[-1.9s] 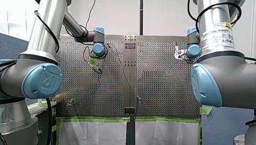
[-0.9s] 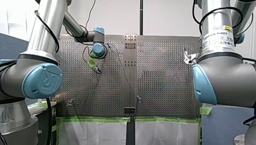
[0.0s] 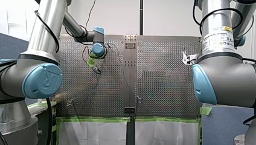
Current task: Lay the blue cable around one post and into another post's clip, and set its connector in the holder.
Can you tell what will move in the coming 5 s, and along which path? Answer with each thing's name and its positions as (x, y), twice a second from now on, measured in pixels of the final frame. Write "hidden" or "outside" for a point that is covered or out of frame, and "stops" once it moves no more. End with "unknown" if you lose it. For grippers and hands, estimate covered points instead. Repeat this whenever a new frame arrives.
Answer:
robot's right gripper: (188, 61) (192, 61) (194, 62) (191, 62) stops

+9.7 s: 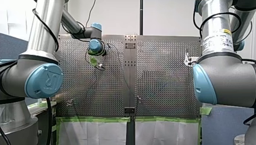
robot's left gripper: (104, 53) (100, 55) (98, 54) (100, 52) (102, 50) (107, 47) (108, 43) (107, 36) (108, 33) (106, 33) (105, 38)

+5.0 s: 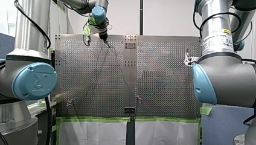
robot's left gripper: (105, 38) (105, 38) (105, 38) (105, 38) (109, 43) (115, 48) (122, 54) (116, 61) (113, 77) (109, 91) (105, 97)

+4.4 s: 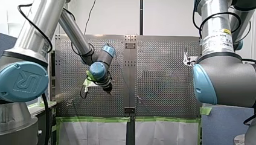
robot's left gripper: (110, 89) (106, 96) (103, 99) (108, 93) (108, 89) (109, 84) (110, 80) (110, 78) (109, 79) (109, 79) (108, 80)

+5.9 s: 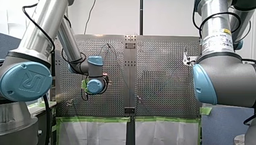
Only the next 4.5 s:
robot's right gripper: (189, 61) (189, 61) (189, 61) (188, 61) (187, 61) (186, 61) (185, 63) (183, 64) (180, 64) (171, 70)

